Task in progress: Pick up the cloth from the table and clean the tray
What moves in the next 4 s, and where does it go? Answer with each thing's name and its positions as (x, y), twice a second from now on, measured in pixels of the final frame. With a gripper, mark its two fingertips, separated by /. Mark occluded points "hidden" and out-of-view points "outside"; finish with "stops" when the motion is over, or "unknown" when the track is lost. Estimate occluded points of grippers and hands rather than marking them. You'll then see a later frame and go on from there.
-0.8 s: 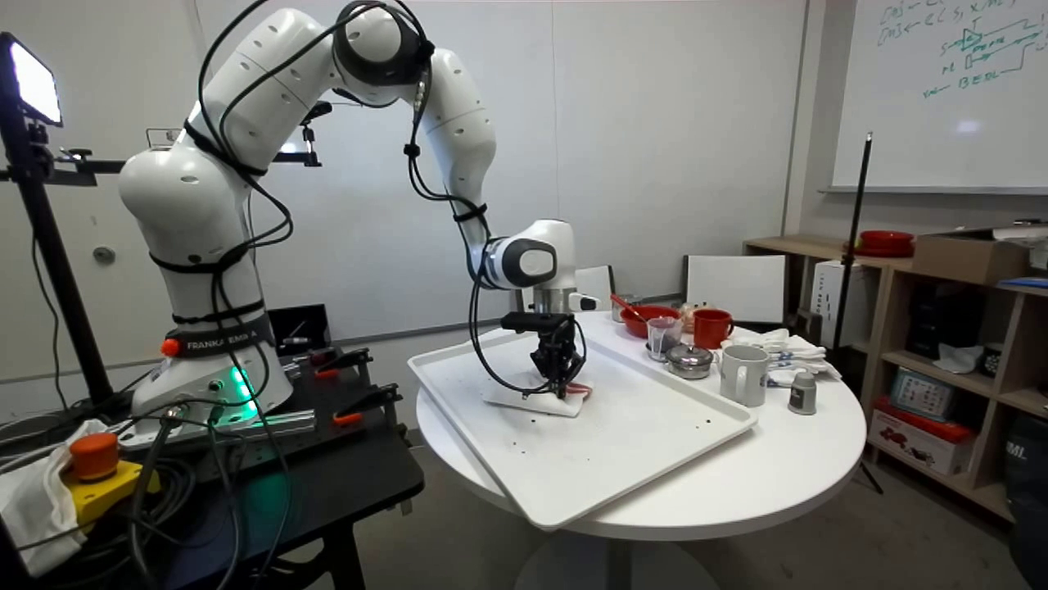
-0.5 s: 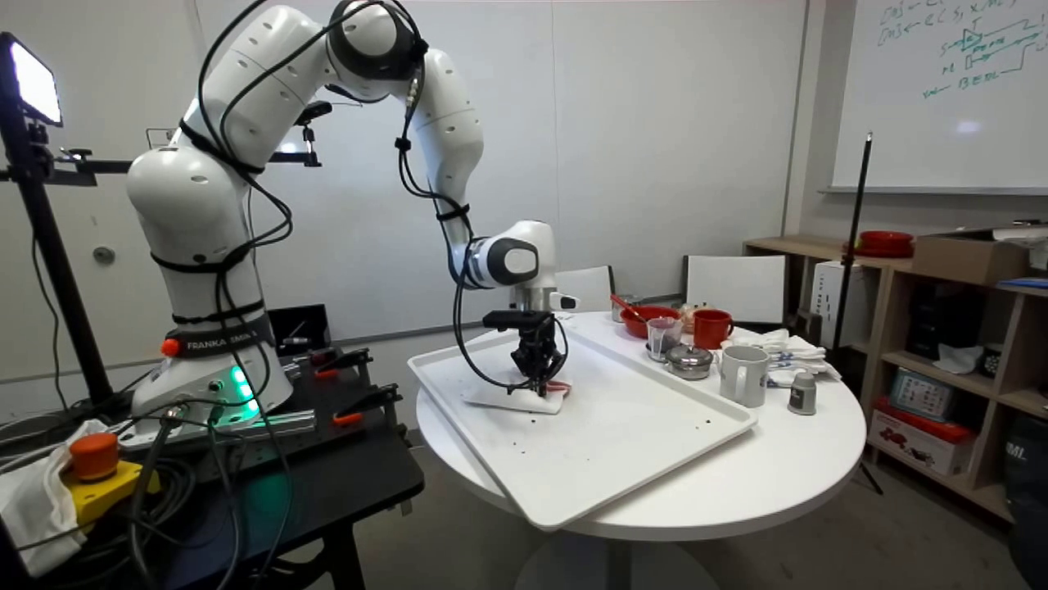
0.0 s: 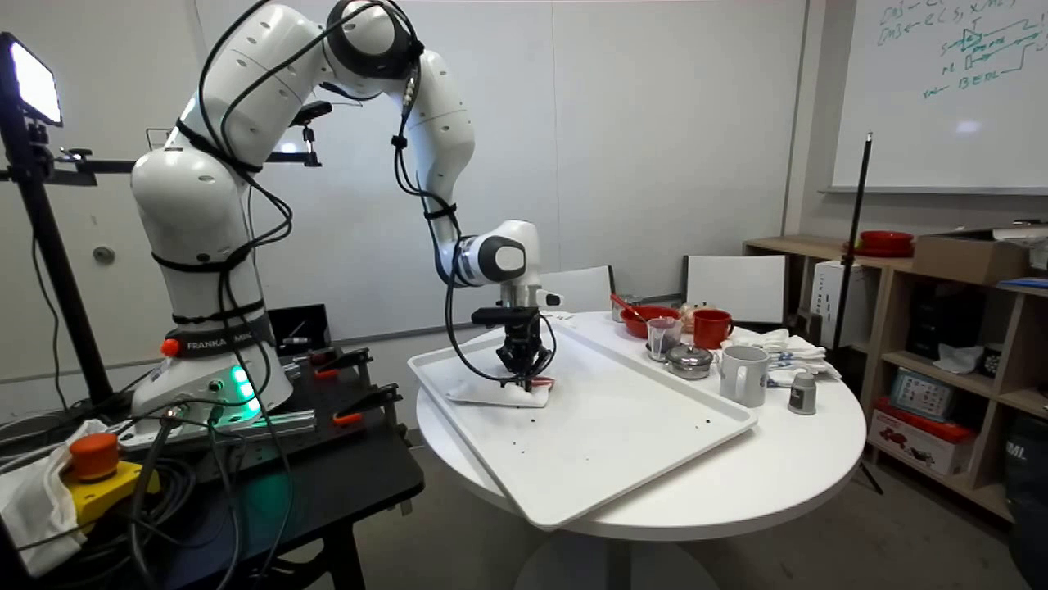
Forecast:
white cloth with red stripes: (501, 387) (490, 382) (478, 375) (469, 370) stops
gripper: (527, 394)/(526, 394) (516, 387)/(515, 387) (502, 380)/(501, 380) (491, 375)/(490, 375) (489, 373)/(488, 373) (497, 375)/(482, 377) (501, 376)/(469, 380) (490, 354)/(457, 360) (475, 344)/(446, 345)

